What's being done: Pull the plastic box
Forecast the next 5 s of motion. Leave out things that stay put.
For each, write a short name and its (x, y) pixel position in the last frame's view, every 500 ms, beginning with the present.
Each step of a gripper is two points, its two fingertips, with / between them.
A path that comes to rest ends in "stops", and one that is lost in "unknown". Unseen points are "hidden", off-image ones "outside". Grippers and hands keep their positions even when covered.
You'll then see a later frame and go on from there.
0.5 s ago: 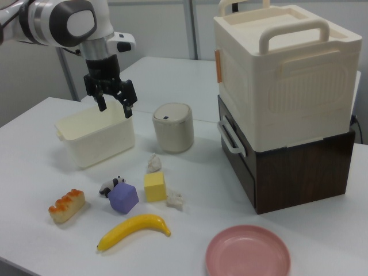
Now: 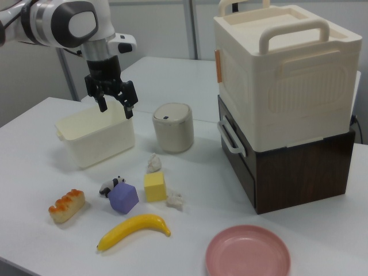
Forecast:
white plastic box: (96, 135) (96, 135) (96, 135) (96, 135) (96, 135) (96, 135) (96, 135) (96, 135) (96, 135) (99, 137) (101, 140)
gripper: (130, 117)/(107, 111) (131, 117)/(108, 111) (132, 118)/(108, 113) (133, 120)/(108, 115) (133, 130)/(107, 126) (115, 125)/(96, 117) (112, 134)/(97, 125) (117, 139)/(105, 129) (109, 133)/(104, 128) (113, 136)/(112, 136) (119, 140)/(118, 140)

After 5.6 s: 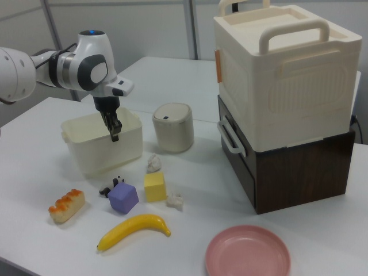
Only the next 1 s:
gripper: (117, 141)/(116, 140) (119, 143)/(115, 138) (120, 137)/(108, 126)

